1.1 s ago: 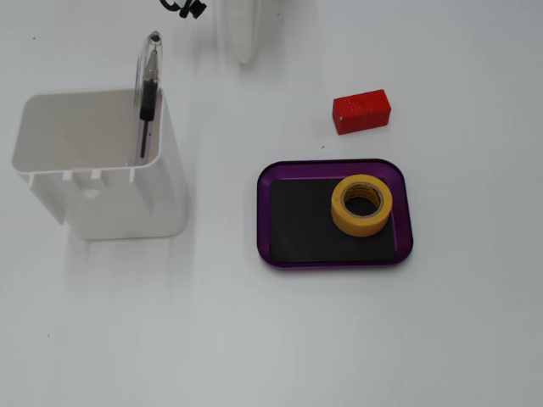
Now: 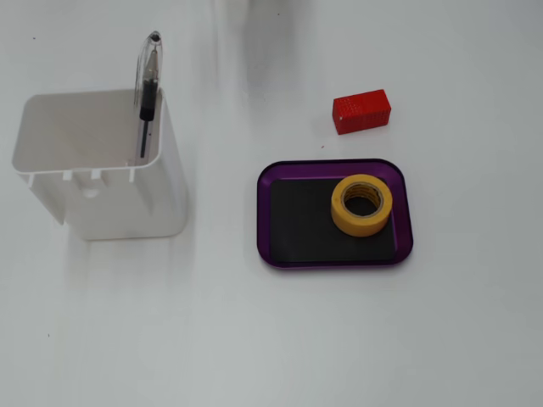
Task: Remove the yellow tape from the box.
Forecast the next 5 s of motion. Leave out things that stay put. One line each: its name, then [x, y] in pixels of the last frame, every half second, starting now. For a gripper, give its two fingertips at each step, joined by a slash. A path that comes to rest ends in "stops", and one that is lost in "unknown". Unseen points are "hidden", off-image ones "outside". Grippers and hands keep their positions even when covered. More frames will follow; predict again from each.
yellow tape roll: [361, 205] [361, 205] [361, 205] [362, 205] [353, 191] [303, 121] [254, 50] [262, 74] [270, 98] [271, 103] [271, 103]
white robot gripper: [237, 28]/[240, 25] [367, 81]/[354, 73] [372, 176]/[350, 146] [369, 193]/[354, 168] [356, 192]/[347, 173] [305, 120]/[300, 107] [253, 49]/[254, 40] [262, 71]/[262, 59] [271, 93]/[270, 78] [258, 87]/[259, 74] [241, 75]/[244, 64]

